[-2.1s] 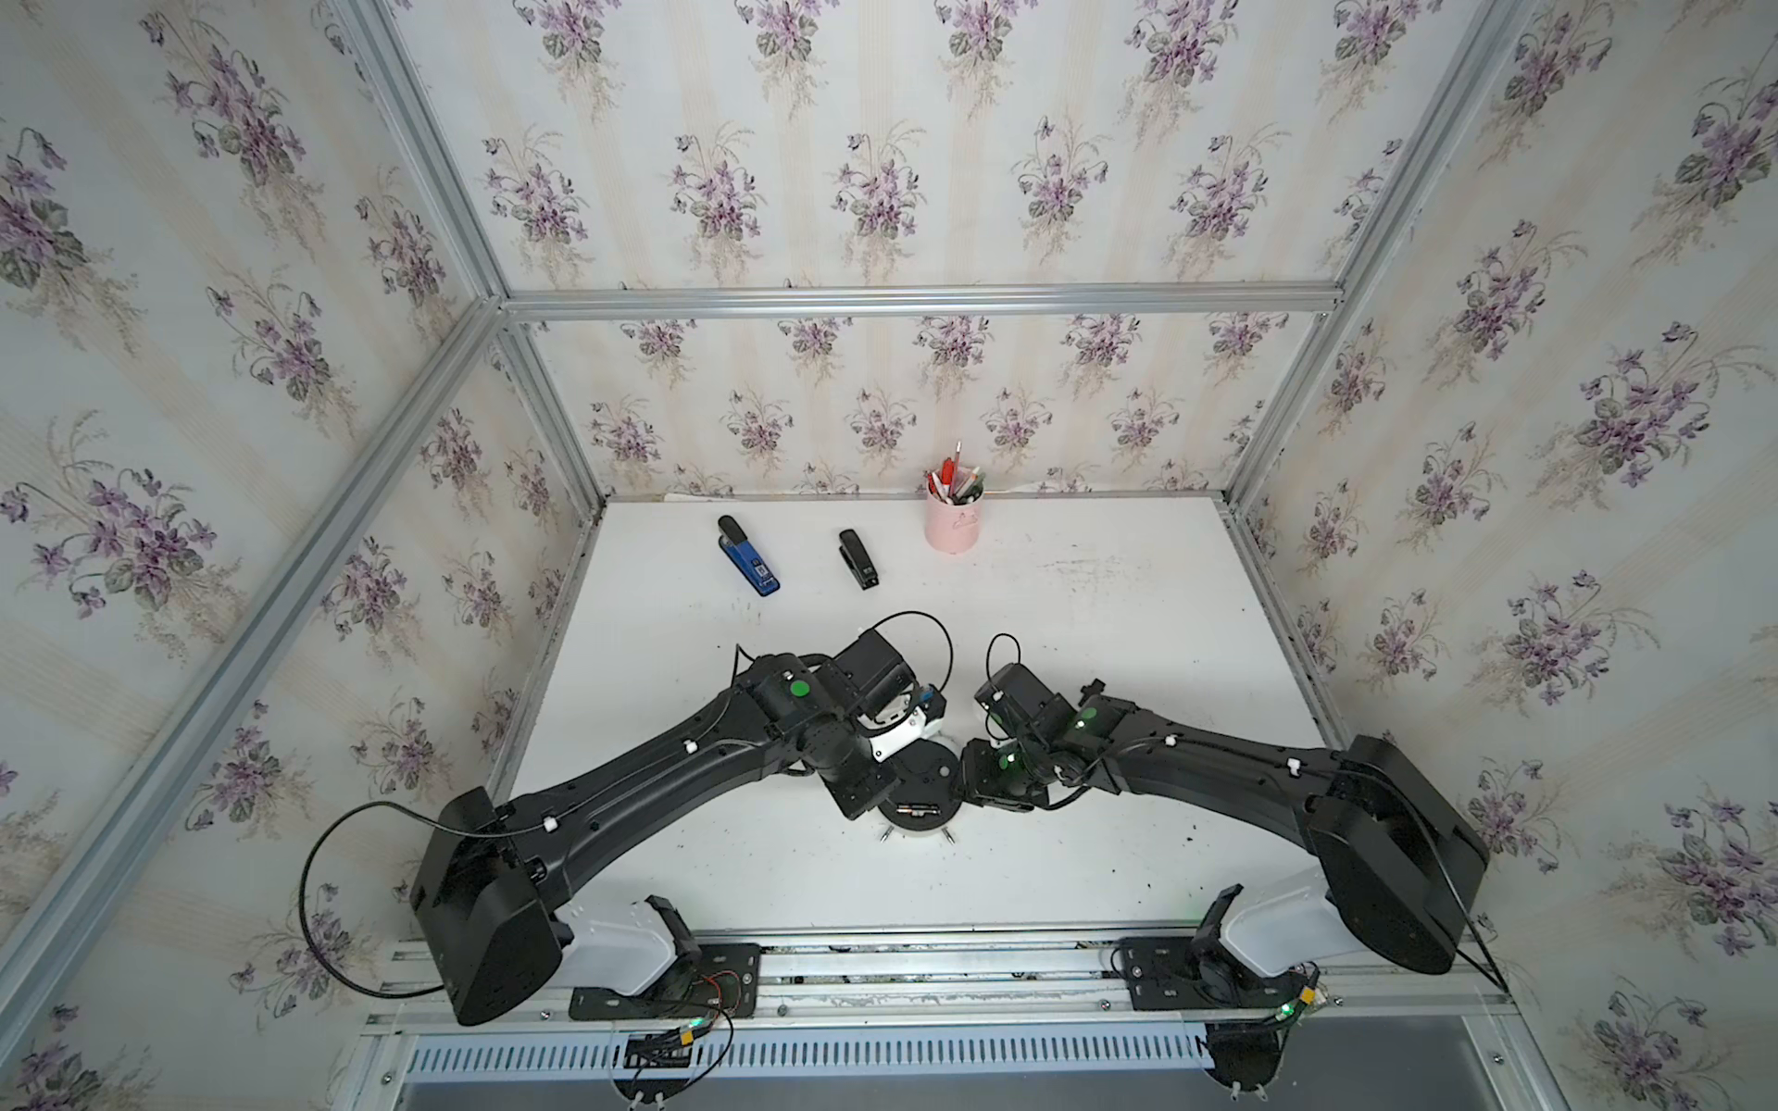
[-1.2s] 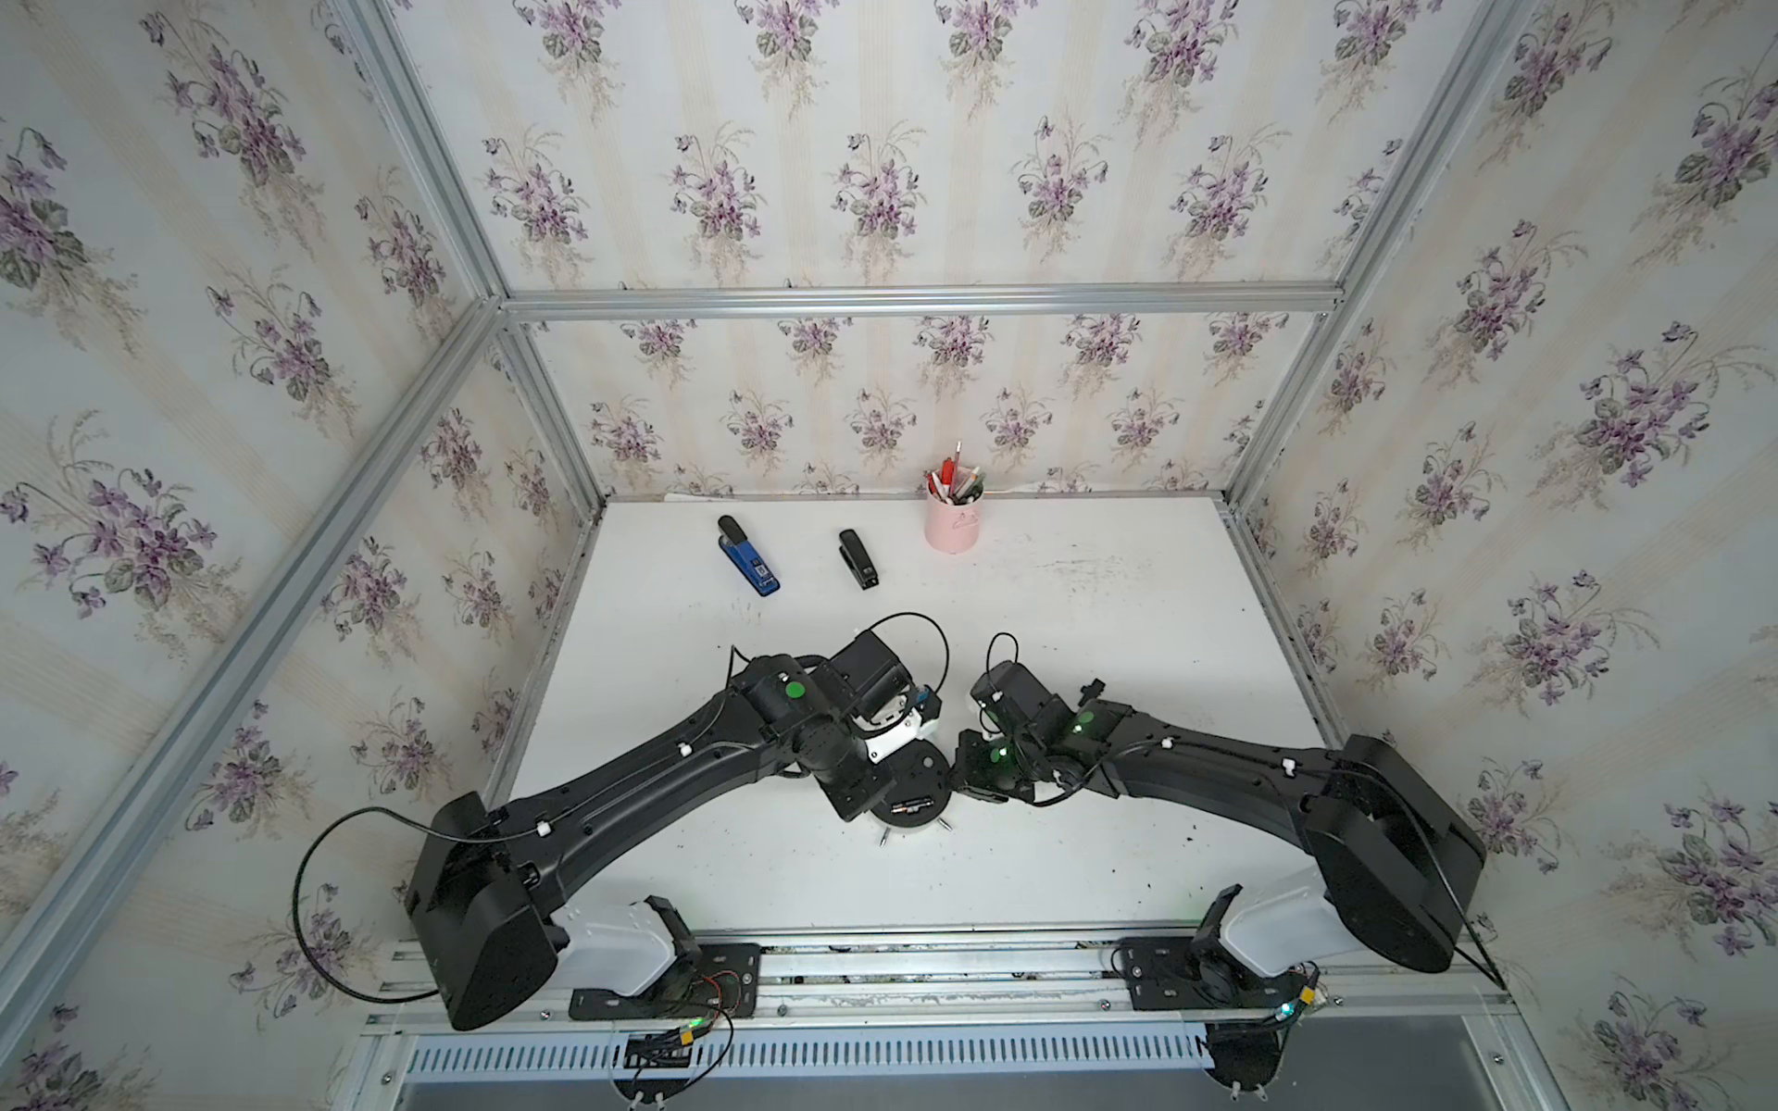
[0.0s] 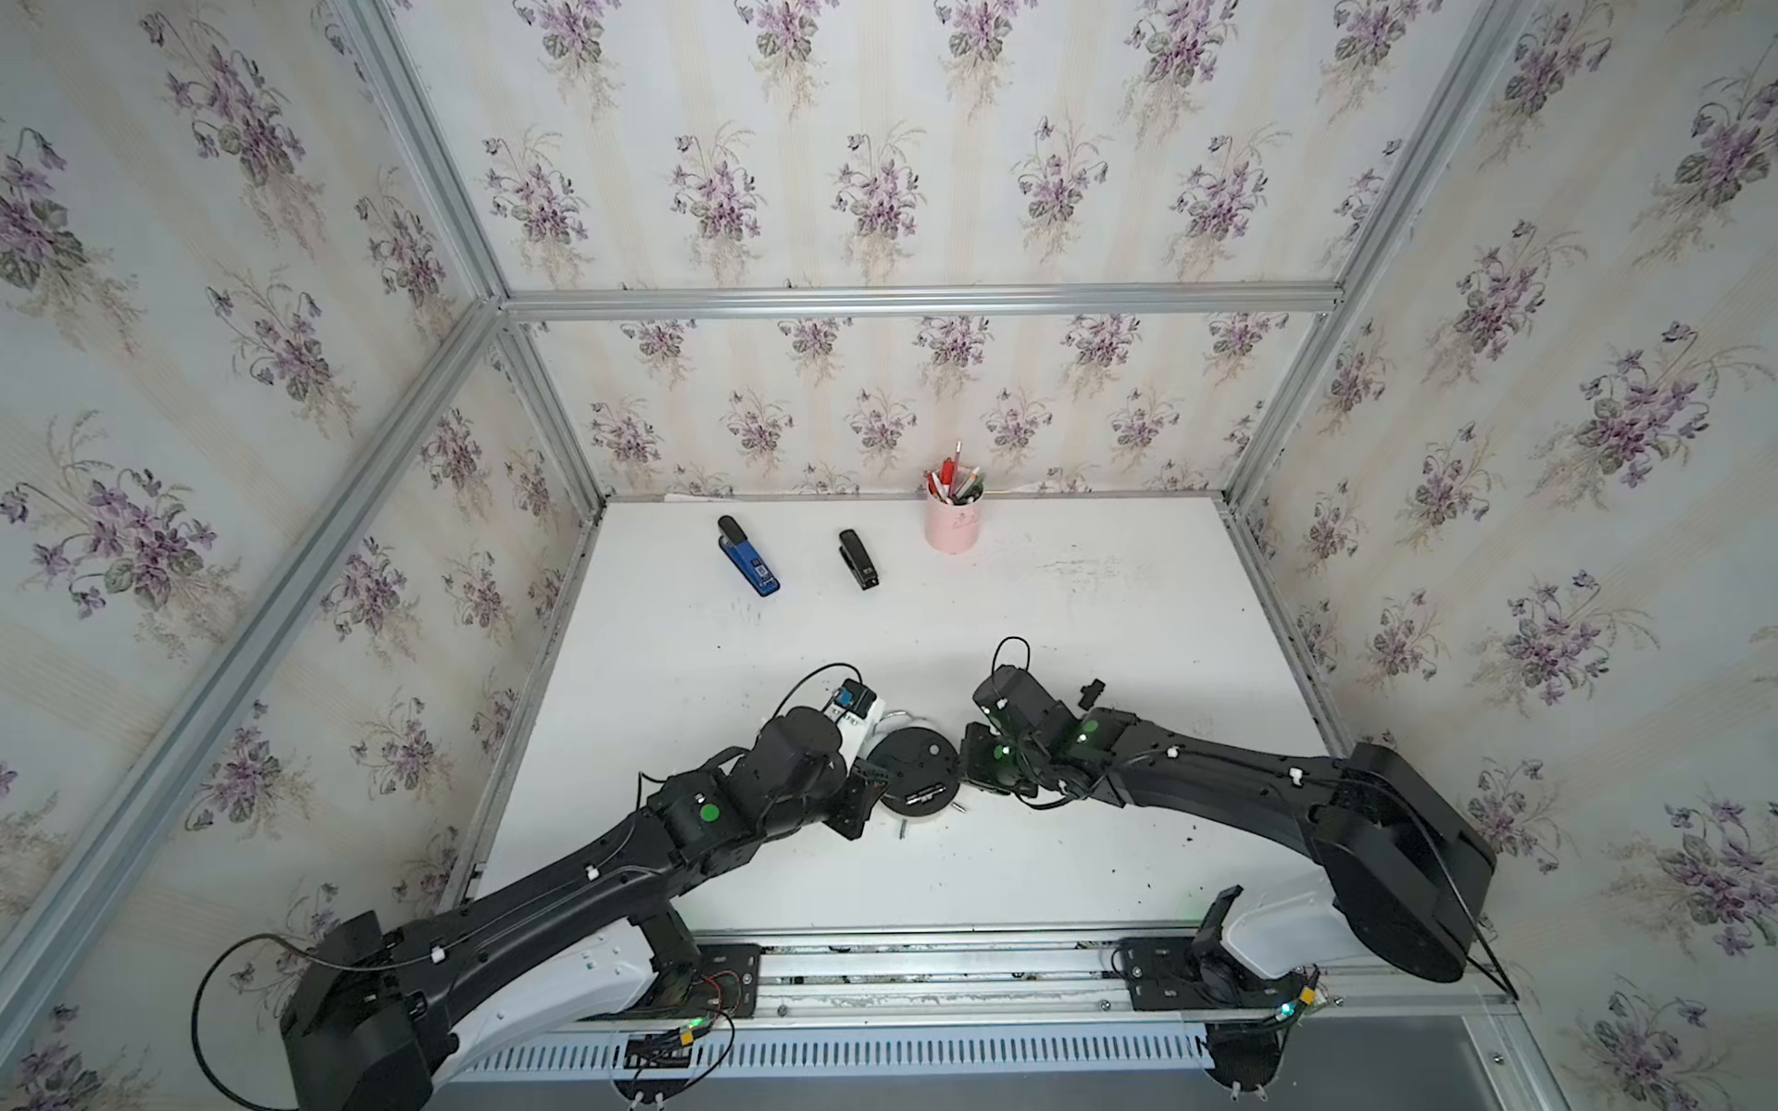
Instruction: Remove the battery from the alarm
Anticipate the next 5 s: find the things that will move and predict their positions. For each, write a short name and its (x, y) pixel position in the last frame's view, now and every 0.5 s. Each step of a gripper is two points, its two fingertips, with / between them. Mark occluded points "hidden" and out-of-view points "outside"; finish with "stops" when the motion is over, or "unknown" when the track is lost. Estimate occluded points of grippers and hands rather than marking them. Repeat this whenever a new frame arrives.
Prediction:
white alarm clock with black back: (911, 767) (908, 767) (900, 767) (899, 760) (901, 750) (898, 739) (880, 751) (873, 774) stops
orange-handled screwdriver: (864, 792) (864, 792) (850, 796) (845, 794) (843, 790) (843, 783) (851, 784) (839, 790) (818, 790) (794, 780) (771, 765)
robot's left gripper: (880, 780)/(893, 787) (876, 775)/(889, 781) (856, 783)/(869, 788) (856, 771)/(868, 773) (849, 769)/(860, 771) (844, 760)/(855, 761) (862, 761)/(868, 763) (848, 765)/(855, 767) (822, 766)/(829, 766) (805, 760)/(813, 759) (771, 758)/(784, 755)
robot's right gripper: (952, 772)/(957, 774) (949, 770)/(953, 772) (941, 771)/(945, 772) (941, 763)/(945, 765) (940, 759)/(944, 761) (939, 754)/(943, 755) (914, 791)/(917, 793) (915, 794)/(919, 796) (914, 785)/(927, 791) (897, 746)/(923, 756) (872, 775)/(899, 776)

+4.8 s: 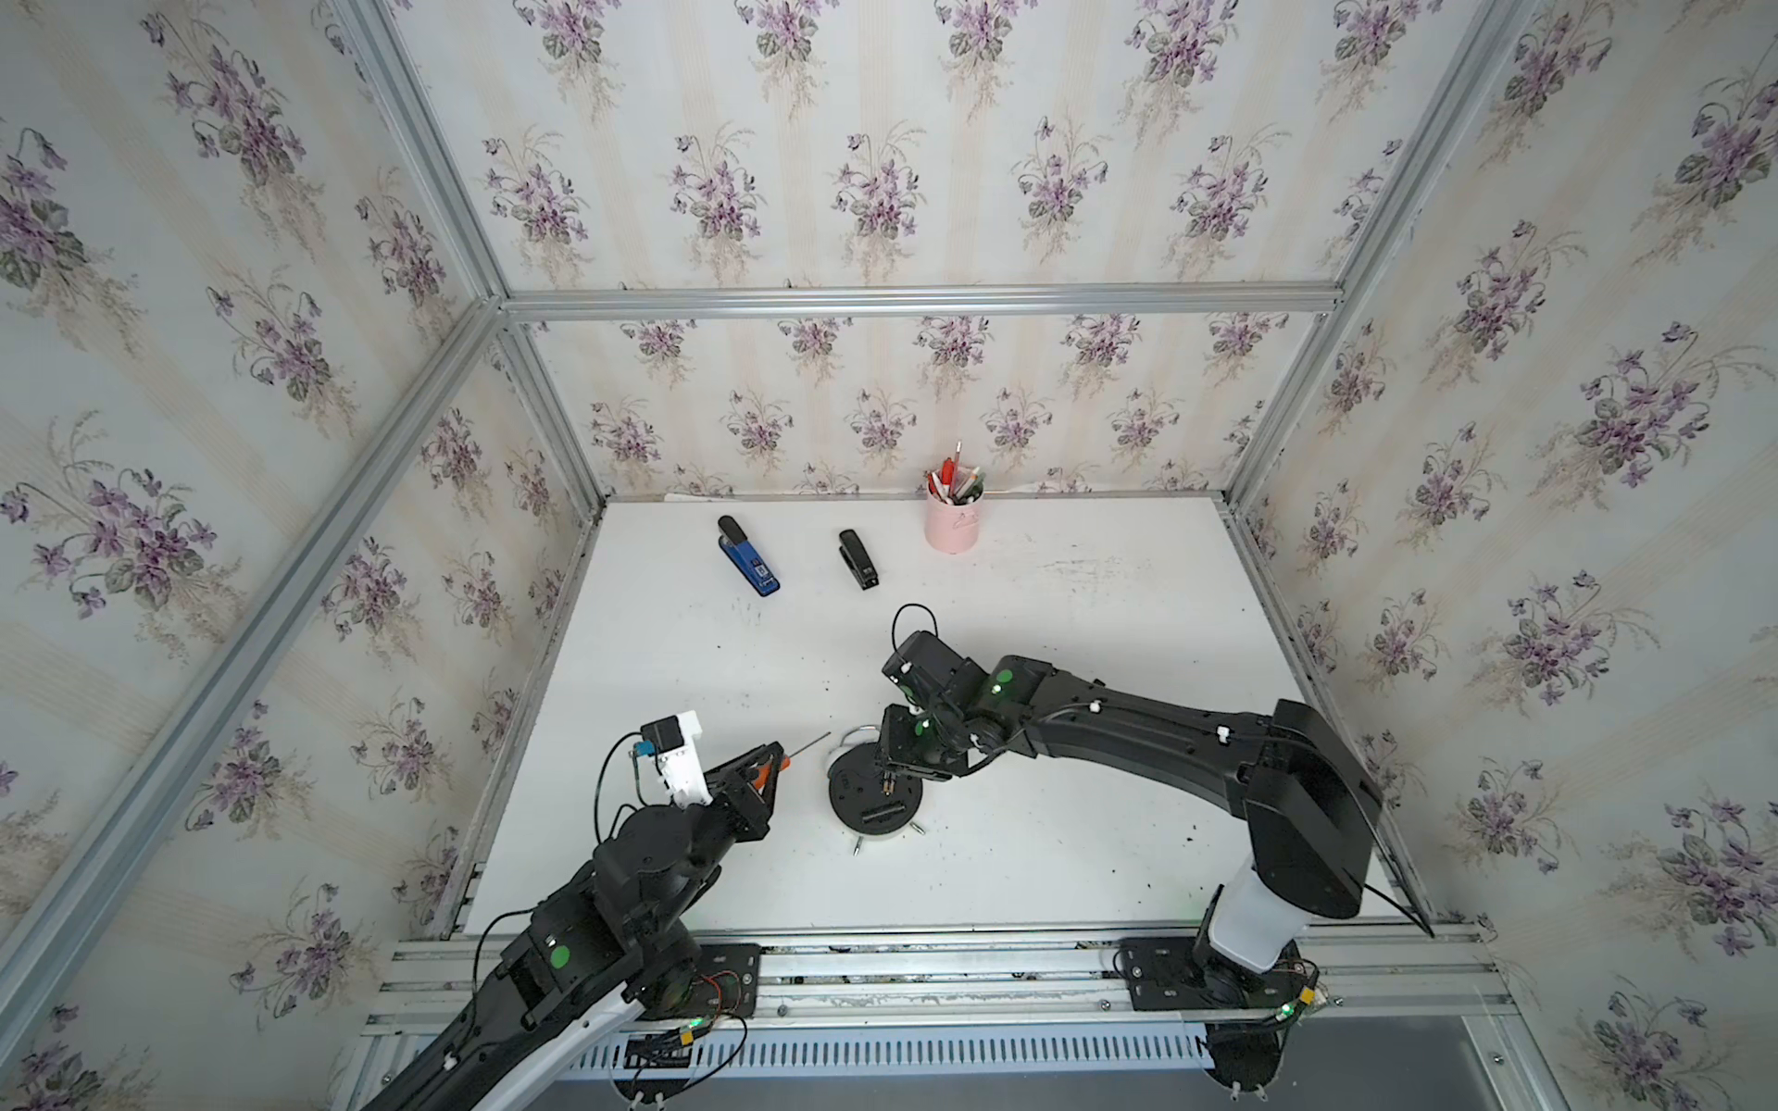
white alarm clock with black back: (875, 786) (875, 786) (875, 786) (875, 786) (875, 786) (875, 786) (875, 786) (874, 785) (873, 779) (875, 767) (873, 750)
orange-handled screwdriver: (775, 769) (767, 761) (800, 808) stops
black and copper battery: (892, 778) (892, 778) (892, 778) (945, 736) (997, 694) (997, 692) (997, 692) (997, 692) (997, 692) (997, 692) hidden
robot's left gripper: (771, 749)/(781, 746) (767, 746)/(779, 742) (774, 742)/(803, 734) (773, 739)/(808, 730) (782, 723)/(827, 714) (793, 717)/(842, 711) (854, 678)/(857, 678) (846, 646)/(849, 646) (846, 661)/(850, 661) (847, 681)/(851, 681) (843, 693)/(846, 693)
robot's right gripper: (873, 759)/(899, 765) (881, 779)/(905, 778) (889, 777)/(899, 777) (941, 704)/(948, 704) (994, 695)/(1001, 695) (999, 658)/(1030, 660) (951, 848)/(952, 849) (914, 866)/(916, 866) (907, 830)/(908, 831) (927, 786)/(928, 787) (926, 729)/(927, 730)

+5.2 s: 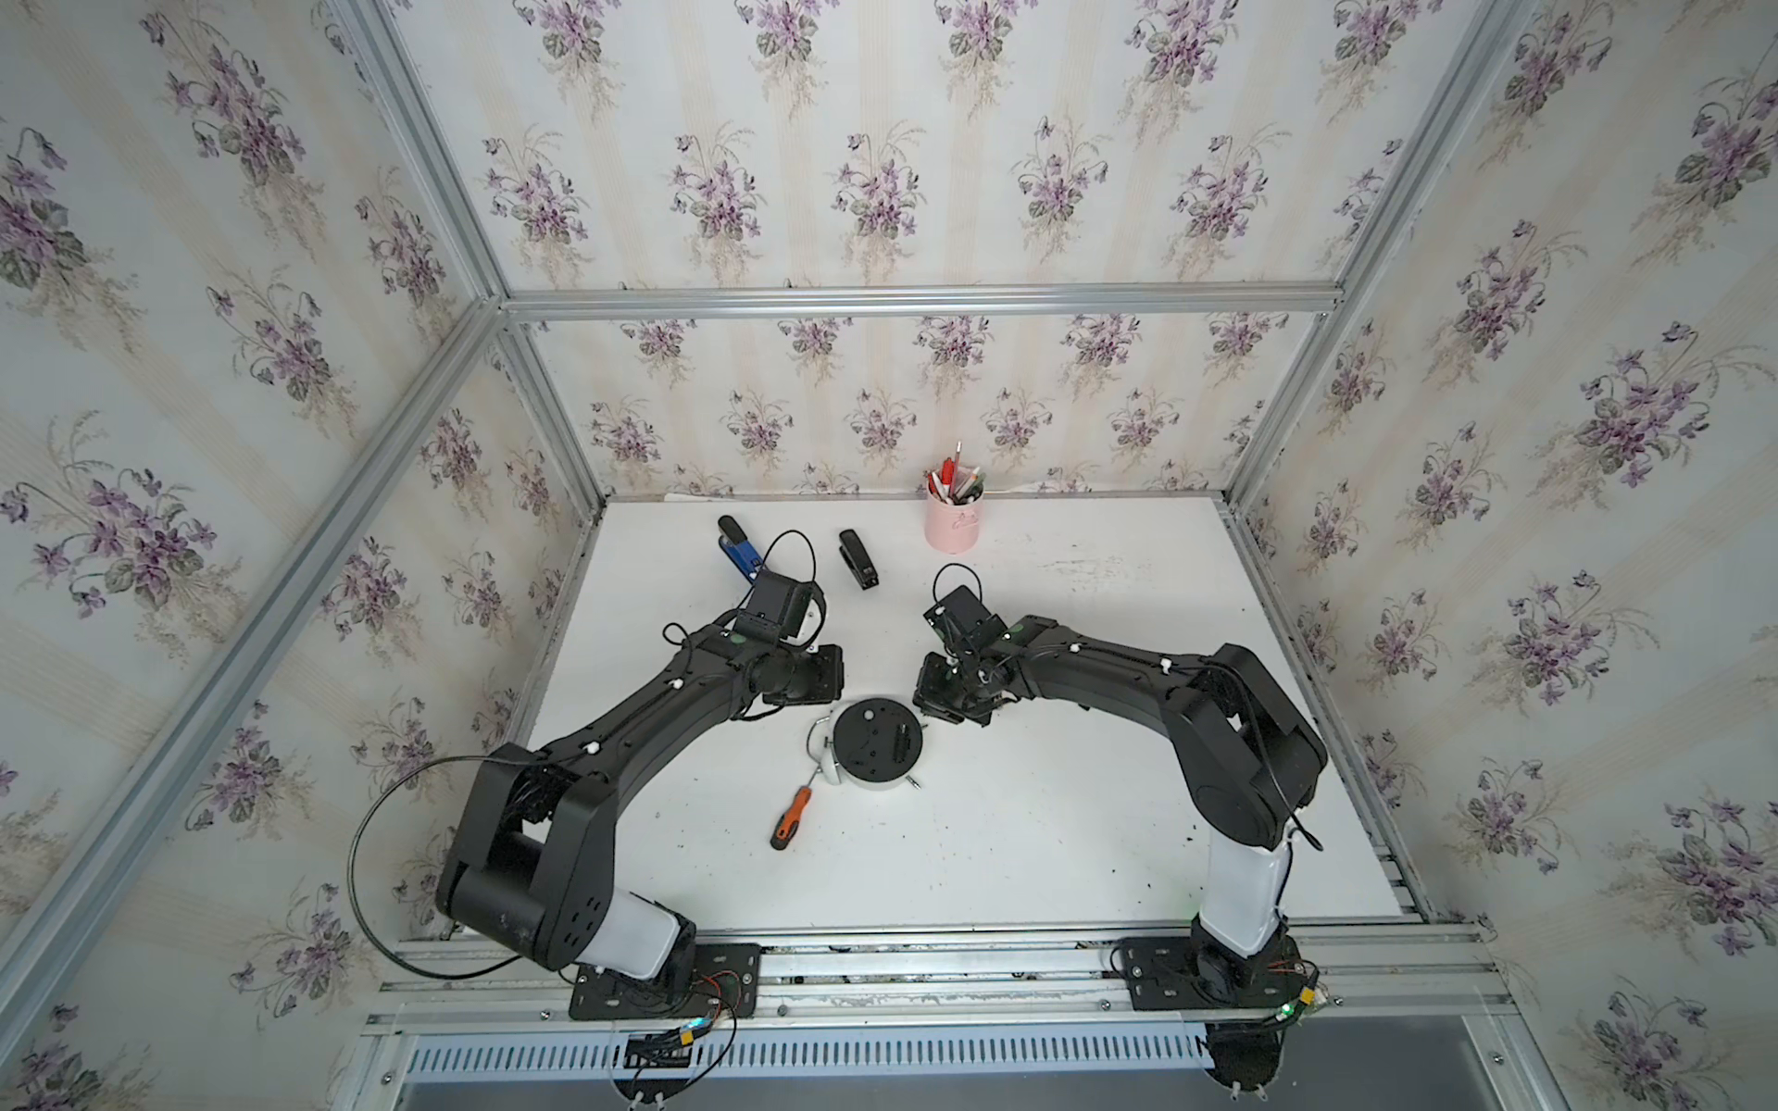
small black battery cover: (1092, 694) (1092, 694) (1092, 694) (1092, 694) (1092, 691) (1057, 606) (1015, 510) (1006, 487) (1013, 502) (1011, 514) (1002, 514)
robot's left gripper: (836, 683)/(843, 683) (833, 668)/(869, 667) (840, 685)/(874, 684) (838, 693)/(872, 692) (838, 693)/(871, 692) (846, 658)/(880, 658) (909, 586)/(930, 588) (967, 484)/(960, 490) (1018, 501)/(994, 506) (1017, 516)/(998, 519) (1002, 515)/(1001, 515)
robot's right gripper: (924, 708)/(926, 709) (1064, 673)/(1095, 689) (1081, 683)/(1101, 689) (1080, 686)/(1095, 691) (1089, 684)/(1092, 685) (1067, 586)/(1068, 587) (1030, 460)/(1029, 461) (1026, 471)/(1023, 471) (1032, 488)/(1030, 489) (1026, 503)/(1024, 504) (1020, 505)/(1018, 506)

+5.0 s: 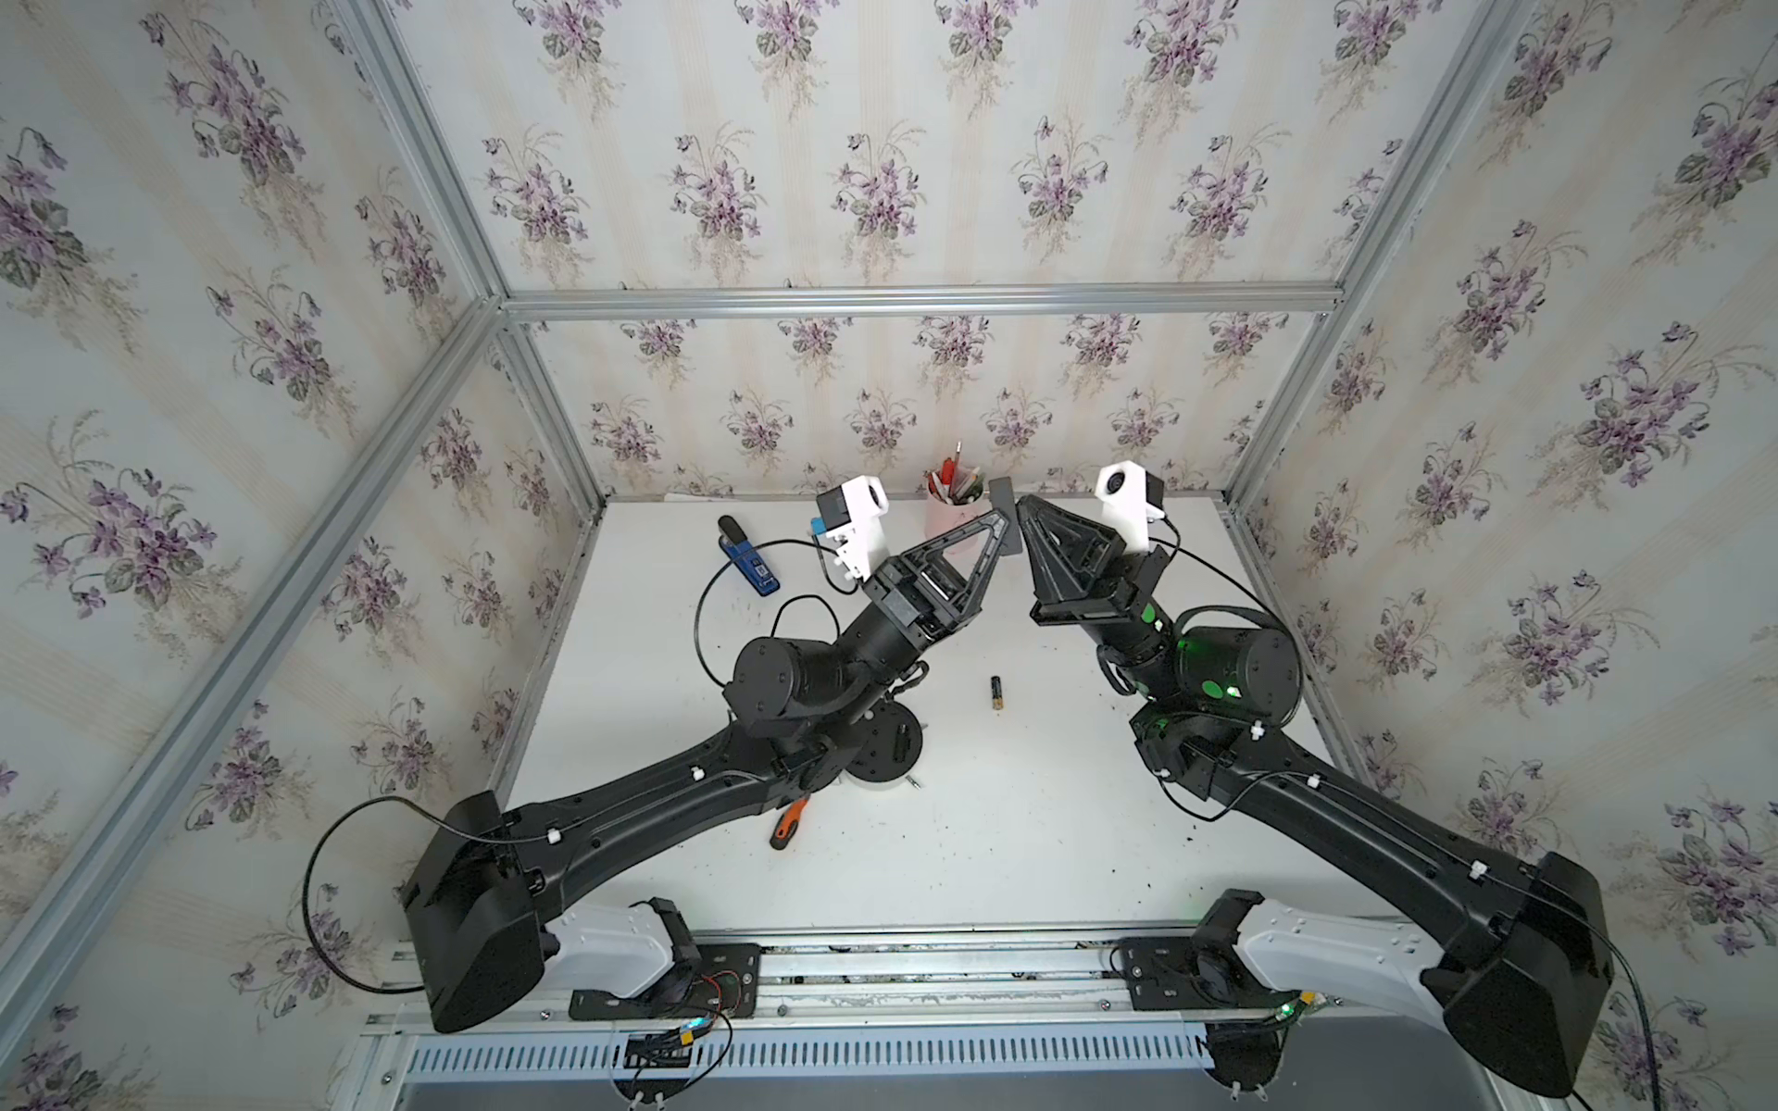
small black battery cover: (1003, 514) (983, 526) (937, 581) (931, 617) (933, 618) (932, 613) (927, 610) (938, 657) (936, 712) (922, 732) (921, 741)
robot's left gripper: (1004, 515)/(1002, 515) (974, 516)/(974, 516) (934, 589)/(935, 589) (930, 615)/(931, 615) (934, 615)/(935, 615) (933, 612)/(934, 611) (916, 621)/(928, 614) (803, 607)/(829, 589) (819, 677)/(821, 677) (831, 703)/(832, 702) (839, 723)/(840, 723)
robot's right gripper: (1021, 505)/(1019, 506) (1052, 491)/(1017, 504) (943, 549)/(960, 560) (953, 601)/(969, 609) (941, 615)/(947, 620) (943, 616)/(944, 617) (939, 607)/(940, 608) (947, 635)/(949, 635) (944, 723)/(945, 723) stops

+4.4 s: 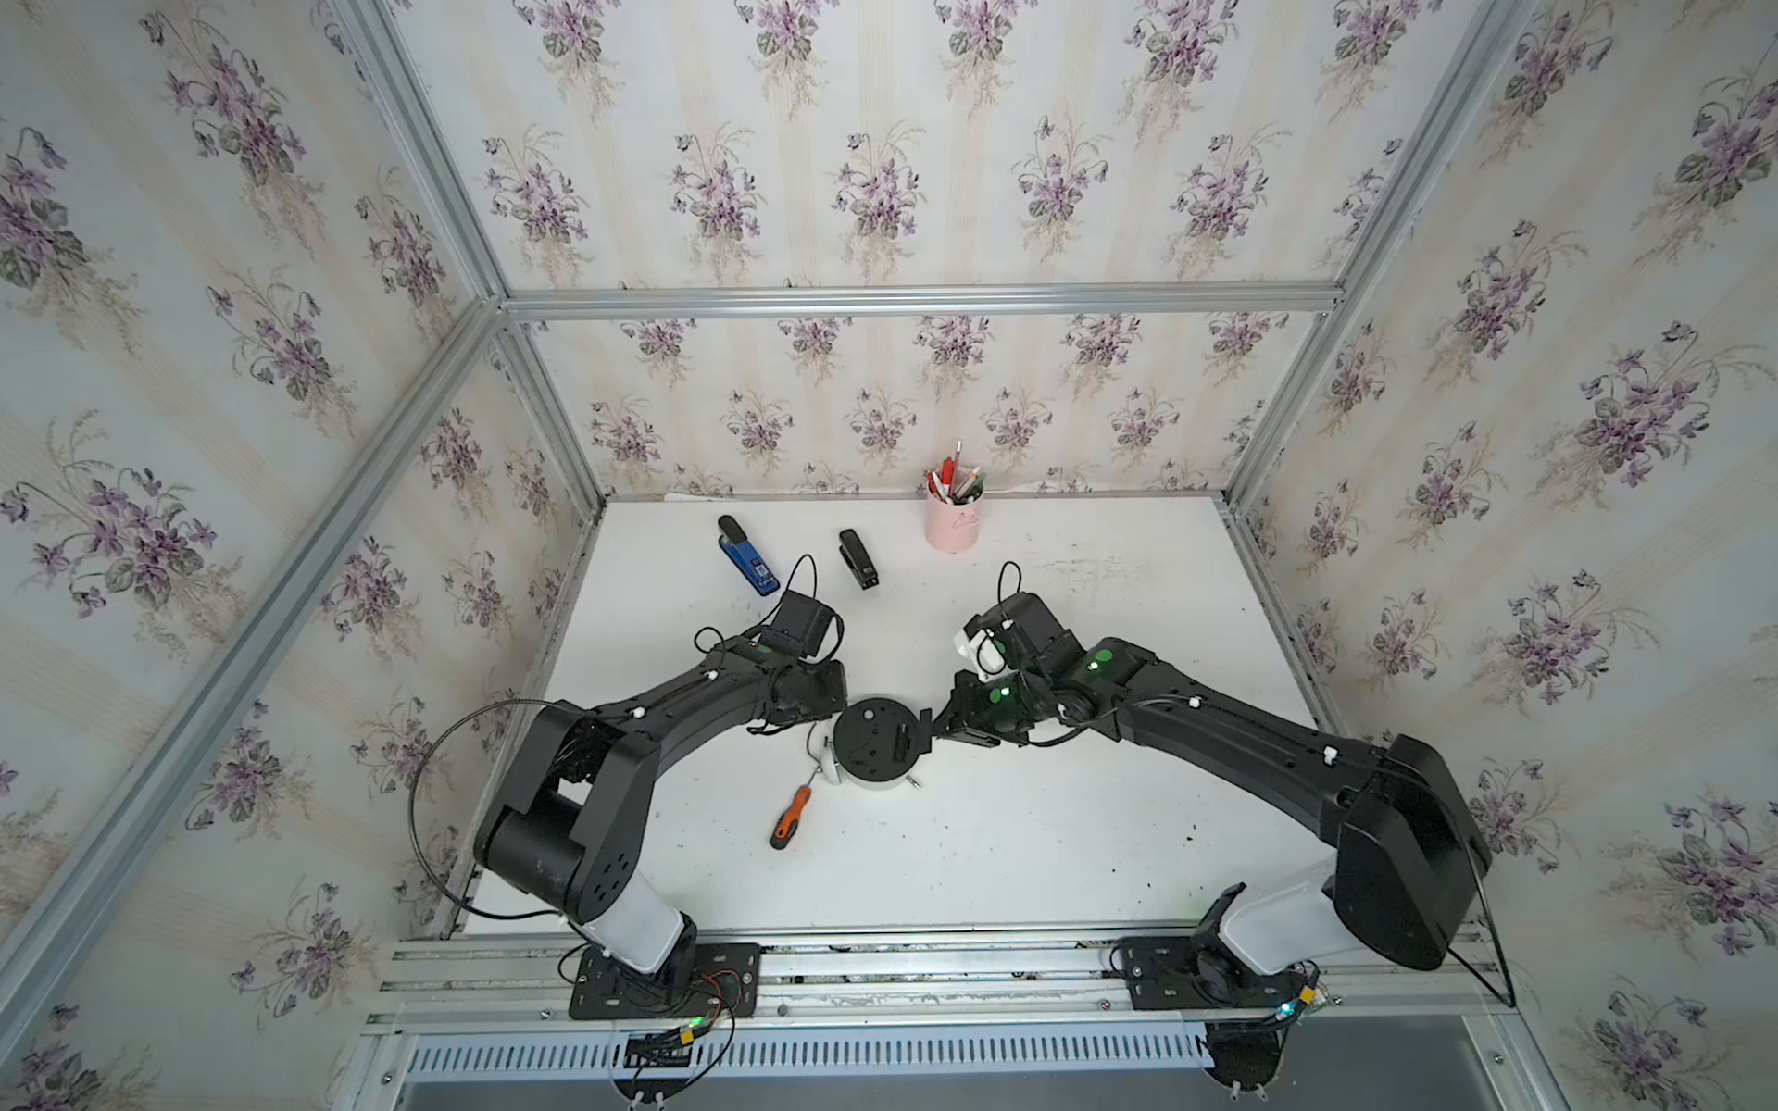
robot's left gripper: (830, 703)/(831, 702) (838, 716)/(840, 716) (834, 721)/(836, 721) (849, 726)/(853, 725) stops

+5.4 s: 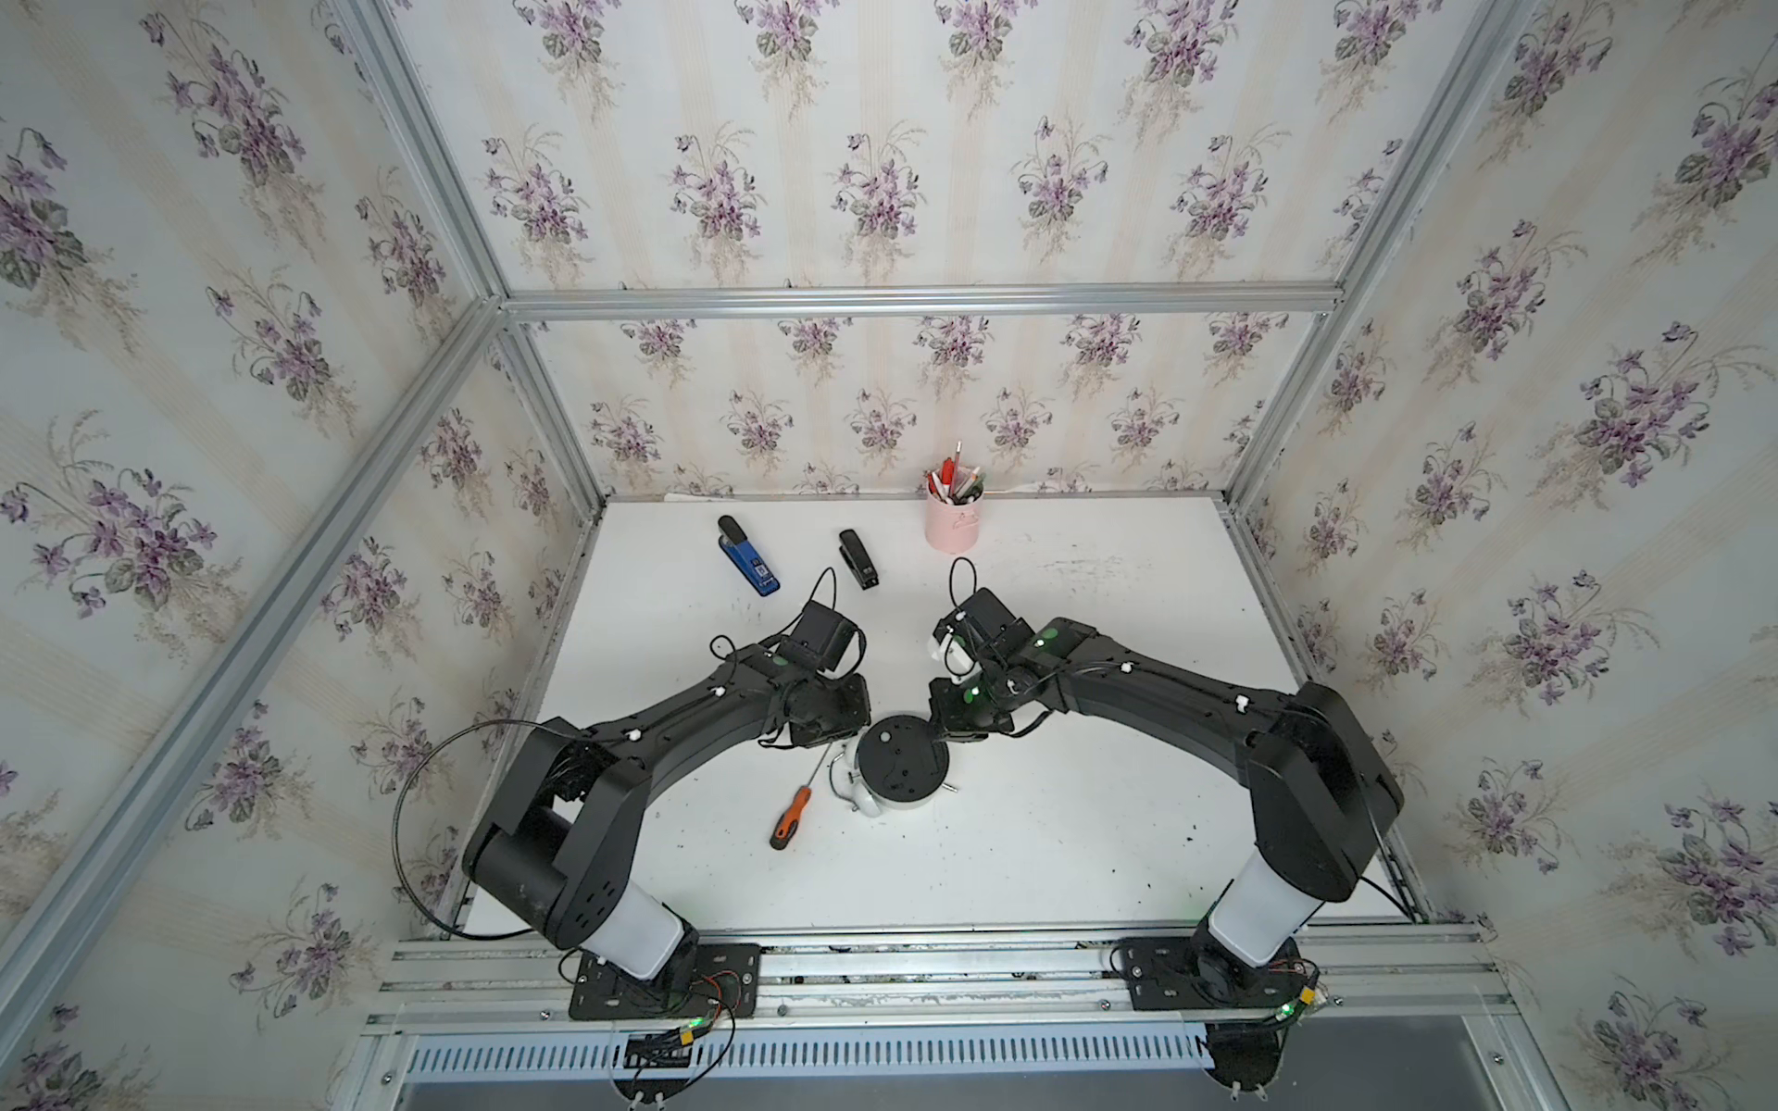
white alarm clock with black back: (897, 761) (897, 761) (897, 761) (897, 761) (897, 761) (897, 761) (898, 761) (902, 756) (887, 719) (897, 748) (920, 758)
robot's left gripper: (857, 725)/(860, 724) (857, 725)/(860, 724) (855, 726)/(858, 725) (840, 719)/(870, 710) (828, 744)/(869, 726) (827, 787)/(850, 773) (828, 788)/(846, 777) (842, 781)/(848, 778) (857, 707)/(860, 706) (881, 724)/(885, 724) (952, 731)/(956, 732)
robot's right gripper: (928, 735)/(930, 735) (926, 750)/(928, 750) (917, 727)/(919, 727) (933, 728)/(959, 732) (944, 730)/(968, 741) (942, 719)/(964, 727) (947, 721)/(968, 728) (950, 722)/(970, 730) (958, 712)/(977, 718) (974, 719)/(994, 724) (1011, 756)/(1031, 764)

